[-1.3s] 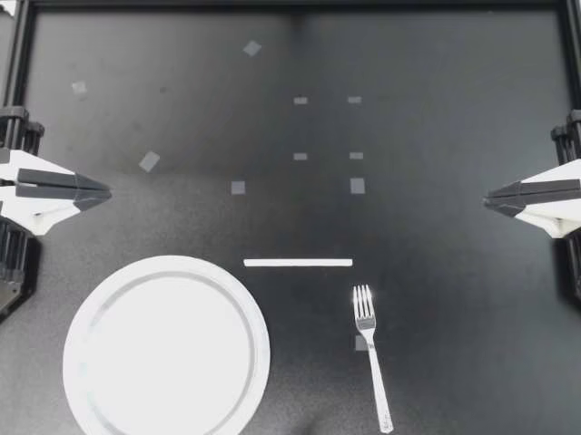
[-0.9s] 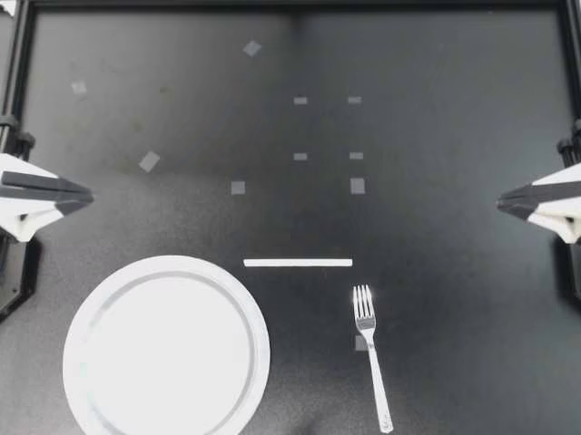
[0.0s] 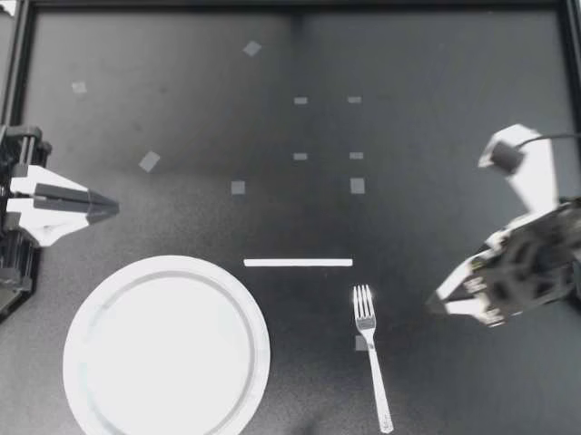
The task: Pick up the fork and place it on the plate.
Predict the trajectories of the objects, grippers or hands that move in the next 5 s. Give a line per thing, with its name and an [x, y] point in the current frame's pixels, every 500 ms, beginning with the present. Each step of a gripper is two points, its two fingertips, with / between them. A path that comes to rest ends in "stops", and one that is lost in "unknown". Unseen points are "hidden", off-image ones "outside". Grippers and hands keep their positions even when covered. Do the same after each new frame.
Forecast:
silver metal fork: [372, 355] [372, 355] [372, 355] [372, 355] [372, 355] [351, 343] [275, 283] [199, 222] [165, 202] [157, 208] [155, 208]
robot's left gripper: [112, 206]/[112, 210] [113, 196]/[112, 200] [114, 203]/[114, 207] [114, 206]/[114, 209] [110, 210]/[110, 213] [103, 210]/[103, 213] [106, 185]/[105, 194] [171, 150]/[168, 208] [179, 178]/[173, 239] [178, 206]/[174, 234] [169, 218]/[168, 227]
robot's right gripper: [425, 307]/[451, 286] [352, 361]/[391, 339] [357, 359]/[395, 345] [356, 357]/[394, 345] [357, 359]/[391, 348] [351, 339]/[354, 337] [224, 203]/[225, 198] [179, 187]/[179, 181] [159, 192]/[160, 186] [157, 198]/[157, 191] [158, 210]/[158, 186]

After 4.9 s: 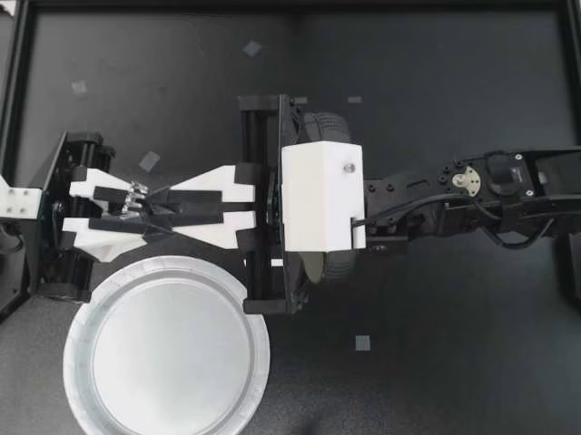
silver metal fork: [152, 212] [168, 215] [149, 273] [122, 315] [116, 311] [117, 306] [116, 308] [115, 311] [115, 315] stops
robot's left gripper: [171, 216]/[170, 225] [160, 224]/[158, 232] [87, 316]/[86, 323] [48, 342]/[48, 349] [39, 326]/[40, 332] [51, 336]/[52, 342] [50, 339]/[51, 345] [49, 339]/[50, 345] [44, 327]/[53, 365] [56, 329]/[60, 369] [130, 237]/[121, 294]
robot's right gripper: [156, 200]/[156, 191] [193, 251]/[194, 160] [289, 237]/[300, 159] [294, 237]/[306, 163] [289, 247]/[302, 177] [285, 249]/[297, 179] [282, 250]/[294, 180] [282, 250]/[294, 180] [282, 251]/[294, 181] [282, 255]/[291, 184] [299, 266]/[298, 185]

